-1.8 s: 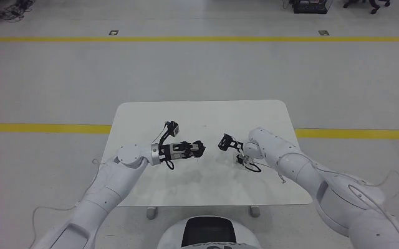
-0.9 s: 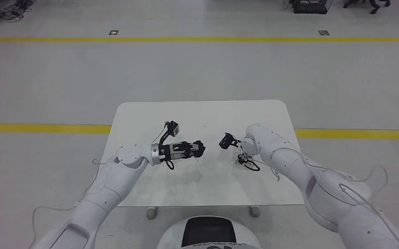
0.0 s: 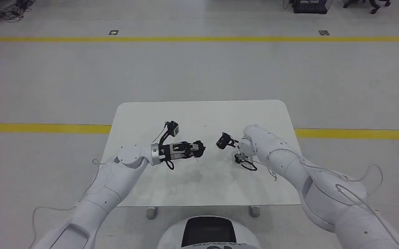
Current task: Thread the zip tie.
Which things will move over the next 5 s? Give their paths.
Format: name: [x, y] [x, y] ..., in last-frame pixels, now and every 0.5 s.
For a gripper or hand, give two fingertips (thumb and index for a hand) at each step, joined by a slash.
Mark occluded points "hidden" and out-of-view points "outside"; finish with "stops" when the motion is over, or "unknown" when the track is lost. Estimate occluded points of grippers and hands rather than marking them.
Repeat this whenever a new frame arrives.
black zip tie: [241, 160] [241, 160] [241, 160] [241, 160] [241, 160] [241, 159] [241, 155] [240, 146] [239, 137] [238, 128] [236, 127]
hand on the right: [237, 162]/[238, 158] [235, 161]/[240, 157] [235, 162]/[239, 159] [237, 162]/[240, 159] [239, 161]/[241, 159] [238, 160]/[240, 158] [238, 156]/[240, 153] [238, 146]/[239, 143] [238, 135]/[238, 132] [238, 125]/[238, 122] [237, 126]/[239, 122]
robot's right gripper: [236, 163]/[243, 154] [239, 163]/[245, 154] [239, 163]/[244, 157] [242, 163]/[248, 154] [242, 163]/[248, 156] [244, 159]/[244, 159] [243, 155]/[243, 155] [240, 144]/[241, 144] [240, 137]/[240, 137] [237, 125]/[237, 125] [236, 124]/[237, 124]

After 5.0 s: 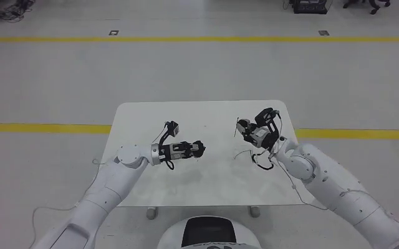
black zip tie: [236, 127] [234, 126] [227, 135] [222, 139] [219, 140] [218, 141] [217, 141] [216, 142] stops
hand on the left: [199, 147]/[203, 148] [201, 147]/[206, 148] [206, 147]/[211, 148] stops
hand on the right: [237, 126]/[239, 122] [234, 125]/[238, 121] [228, 134]/[231, 130] [223, 138]/[226, 135] [220, 139]/[223, 136] [219, 139]/[222, 136] [218, 140]/[220, 137] [217, 140]/[220, 137] stops
robot's left gripper: [204, 147]/[204, 147] [206, 148]/[206, 147] [212, 148]/[212, 148] stops
robot's right gripper: [236, 124]/[237, 124] [234, 124]/[234, 124] [225, 135]/[225, 135] [222, 138]/[222, 138] [220, 138]/[220, 137] [218, 139]/[218, 138] [217, 139]/[217, 139] [216, 139]/[216, 139] stops

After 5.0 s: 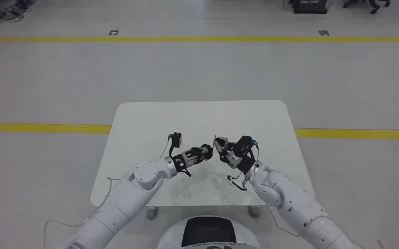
hand on the right: [214, 141]/[217, 138] [213, 143]/[216, 139] [214, 143]/[217, 140] [216, 144]/[219, 141] [216, 145]/[221, 141] [216, 146]/[225, 140] [221, 143]/[227, 142] [225, 140]/[229, 145] [229, 142]/[228, 152] [232, 148]/[225, 161] [232, 148]/[223, 163]
robot's right gripper: [214, 140]/[214, 140] [212, 142]/[212, 141] [213, 142]/[214, 142] [216, 143]/[216, 143] [216, 144]/[216, 144] [217, 149]/[230, 137] [220, 154]/[242, 135] [225, 139]/[235, 137] [229, 141]/[230, 147] [233, 148]/[223, 163] [233, 148]/[221, 166]

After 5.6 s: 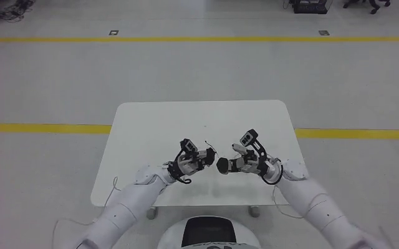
black zip tie: [213, 148] [211, 148] [211, 148] [210, 148] [210, 148] [210, 149] [212, 149] [214, 152] [215, 154] stops
hand on the right: [233, 146]/[219, 164] [233, 144]/[217, 162] [224, 149]/[216, 159] [221, 150]/[215, 157] [219, 151]/[216, 156] [217, 153]/[217, 156] [218, 153]/[218, 156] [218, 154]/[218, 156] stops
robot's right gripper: [234, 145]/[217, 167] [235, 144]/[216, 165] [225, 149]/[214, 161] [222, 150]/[213, 160] [220, 152]/[214, 158] [218, 154]/[216, 157] [217, 156]/[216, 156] [217, 156]/[217, 156] stops

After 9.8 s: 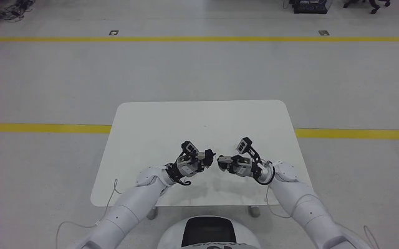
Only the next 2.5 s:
black zip tie: [217, 160] [218, 160] [218, 155] [213, 153] stops
hand on the left: [206, 154]/[213, 153] [206, 154]/[213, 153] [204, 150]/[211, 149] [197, 147]/[203, 145] stops
hand on the right: [219, 159]/[218, 161] [233, 146]/[227, 157] [243, 137]/[232, 153] [257, 133]/[244, 146] stops
robot's left gripper: [213, 154]/[213, 154] [213, 154]/[213, 154] [213, 150]/[213, 150] [204, 146]/[204, 146] stops
robot's right gripper: [217, 160]/[217, 160] [226, 151]/[222, 159] [244, 138]/[230, 157] [259, 134]/[243, 147] stops

